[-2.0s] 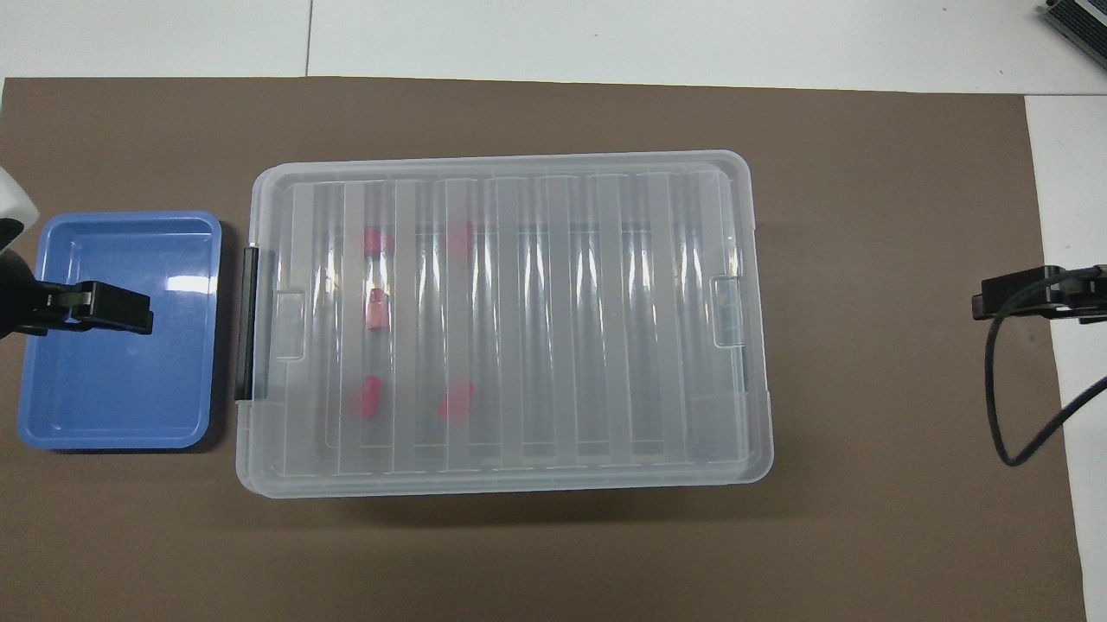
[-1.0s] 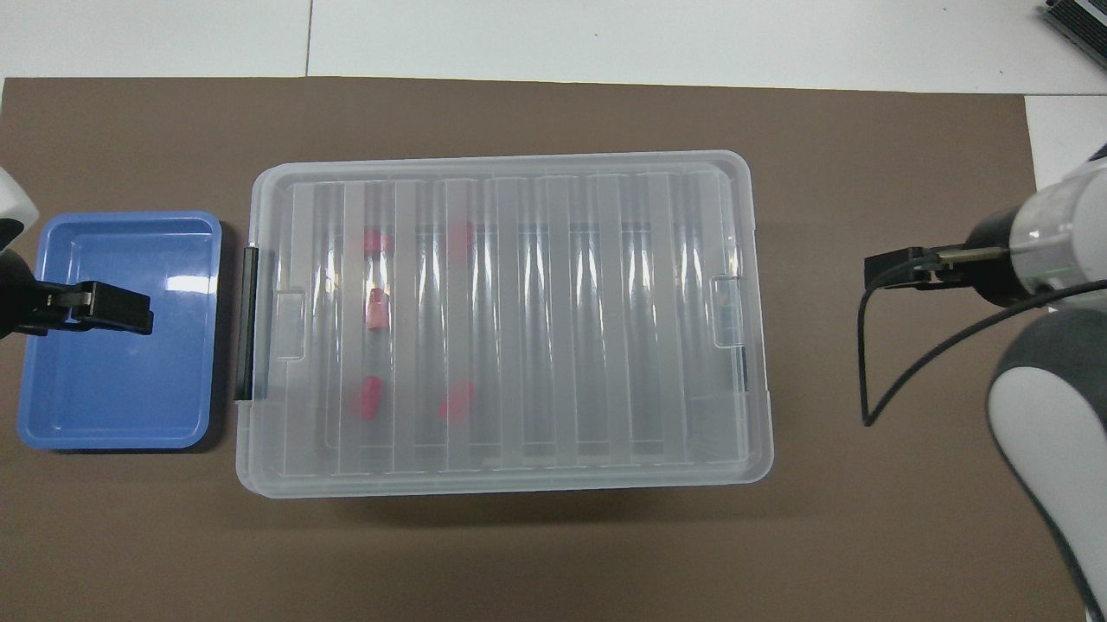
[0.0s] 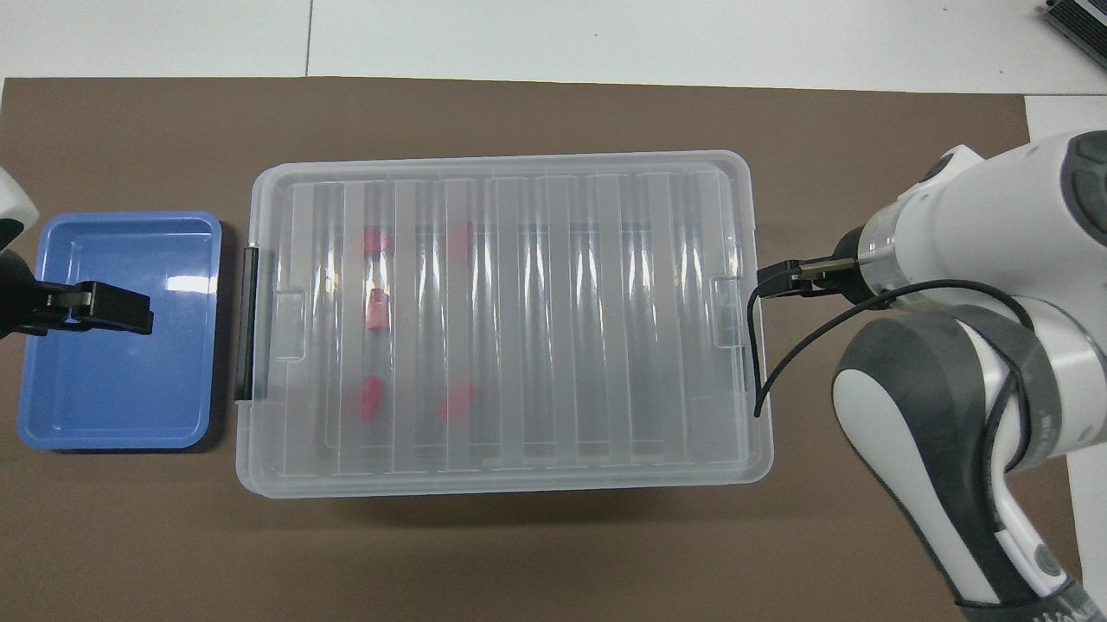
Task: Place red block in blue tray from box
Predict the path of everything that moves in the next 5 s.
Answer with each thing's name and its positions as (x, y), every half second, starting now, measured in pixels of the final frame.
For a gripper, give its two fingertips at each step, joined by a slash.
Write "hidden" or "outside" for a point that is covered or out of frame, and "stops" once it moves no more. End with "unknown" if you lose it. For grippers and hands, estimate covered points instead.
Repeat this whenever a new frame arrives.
clear plastic lid: (505, 323) (505, 323) (505, 323) (505, 323) (529, 323) (560, 323) (599, 323) (636, 323) (664, 323) (684, 323) (690, 323)
robot's left gripper: (140, 321)/(41, 323) (140, 321)/(41, 323) (140, 321)/(41, 323) (140, 321)/(41, 323) (140, 321)/(41, 323) (145, 322)/(46, 323) (196, 328)/(98, 322) (236, 315)/(138, 323) (326, 303)/(237, 321) (347, 311)/(269, 327) (377, 307)/(309, 331)
robot's right gripper: (850, 283)/(773, 288) (817, 304)/(745, 311) (799, 314)/(729, 322) (812, 315)/(743, 324) (834, 310)/(764, 320) (864, 306)/(793, 314) (905, 303)/(833, 310) (942, 305)/(870, 313) (968, 307)/(894, 315) (995, 310)/(920, 318) (1005, 305)/(927, 313)

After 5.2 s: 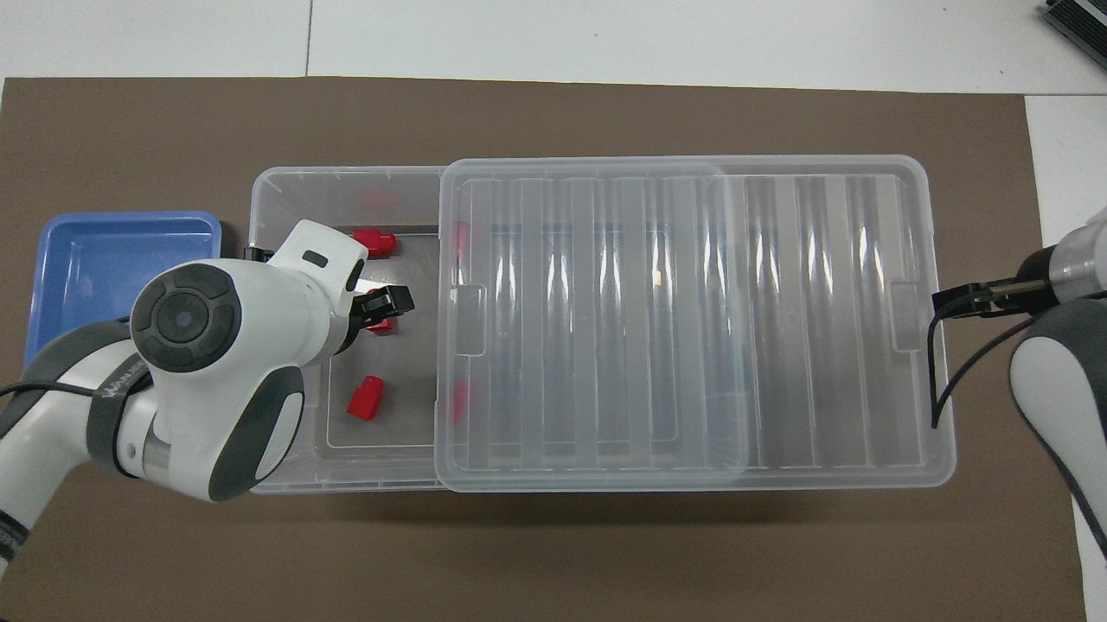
red block: (377, 311) (377, 311) hidden (377, 311) hidden hidden hidden (290, 274) (174, 264) (46, 270) (58, 273)
robot's left gripper: (393, 304)/(327, 329) (399, 314)/(337, 335) (398, 307)/(336, 321) (400, 305)/(340, 315) (410, 307)/(353, 315) (394, 306)/(372, 308) (368, 283)/(343, 285) (313, 278)/(284, 277) (171, 266)/(140, 263) (56, 276)/(25, 270) (70, 281)/(42, 274)
robot's right gripper: (1026, 303)/(944, 310) outside/(1024, 328) outside/(1021, 326) (1098, 331)/(1000, 318) (1084, 318)/(989, 304) (1082, 318)/(988, 304) (1082, 318)/(988, 304) (1080, 318)/(985, 304) (1080, 318)/(985, 304) (1082, 312)/(987, 300) outside/(1047, 295)

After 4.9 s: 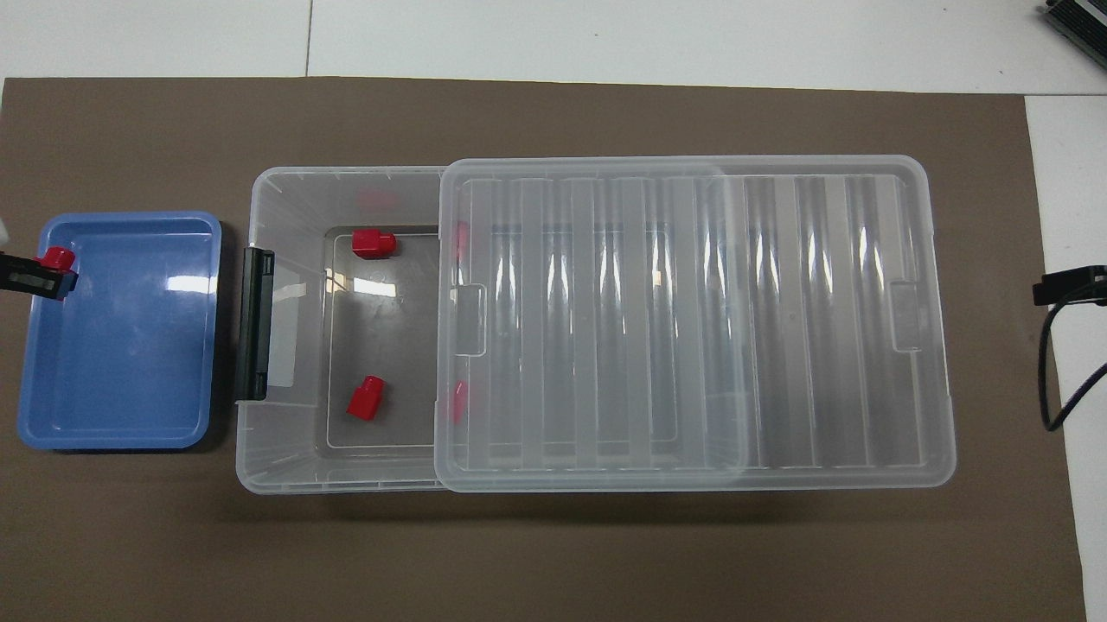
clear plastic lid: (690, 323) (690, 323) (690, 323) (688, 323) (658, 325) (613, 323) (571, 324) (543, 325) (526, 325) (514, 325) (512, 325)
red block: (54, 271) (90, 287) (122, 303) (134, 306) (151, 309) (159, 304) stops
robot's left gripper: (65, 280)/(37, 272) (96, 291)/(70, 286) (131, 304)/(107, 302) (145, 310)/(122, 308) (160, 311)/(137, 310) (170, 306)/(147, 304) (174, 302)/(151, 301) (178, 303)/(145, 302) (187, 303)/(124, 300) (154, 281)/(82, 274) (156, 265)/(70, 259)
robot's right gripper: outside/(1043, 295) (1033, 283)/(1030, 283) (984, 285)/(984, 285) (937, 275)/(936, 275) (902, 268)/(901, 268) (856, 268)/(856, 268) (822, 271)/(821, 271) (786, 276)/(785, 277) (776, 277)/(775, 277) (766, 280)/(766, 280) (799, 271)/(798, 271)

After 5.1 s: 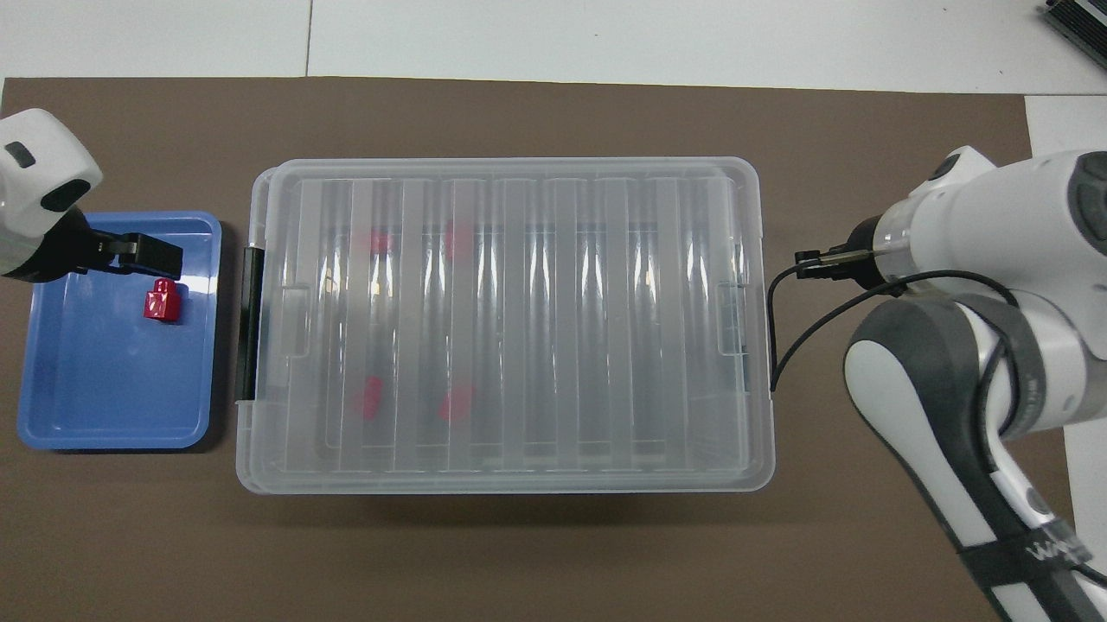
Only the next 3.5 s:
robot's left gripper: (173, 269)/(85, 264) (191, 303)/(98, 301) (176, 338)/(79, 336) (156, 339)/(59, 340) (147, 338)/(49, 340) (102, 316)/(4, 314) stops
robot's right gripper: (817, 268)/(817, 268) (952, 279)/(933, 278) (1049, 303)/(960, 287) (1050, 309)/(957, 292) (1061, 311)/(968, 296) (1052, 299)/(959, 285) stops

